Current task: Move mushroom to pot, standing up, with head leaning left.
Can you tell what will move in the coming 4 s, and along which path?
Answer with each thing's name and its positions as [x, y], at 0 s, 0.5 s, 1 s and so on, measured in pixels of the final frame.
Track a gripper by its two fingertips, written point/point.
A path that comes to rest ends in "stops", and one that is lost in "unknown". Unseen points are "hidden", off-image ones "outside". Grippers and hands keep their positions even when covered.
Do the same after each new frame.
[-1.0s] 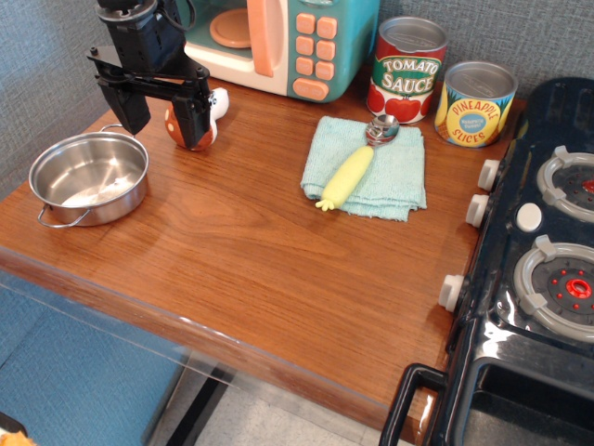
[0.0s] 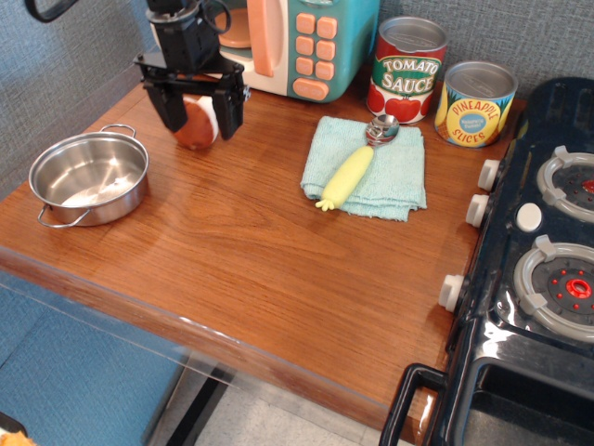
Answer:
brown and white toy mushroom: [199, 119] [204, 108] [204, 108] [204, 108] [206, 109] [182, 75] [94, 92] [67, 128] [76, 173]
black robot gripper: [175, 129]/[228, 138] [176, 101]/[227, 111] [162, 87]/[215, 97] [162, 96]/[215, 106] [173, 126]/[223, 136] [154, 100]/[193, 106] [66, 123]/[107, 127] [25, 134]/[81, 138] [17, 135]/[88, 140]

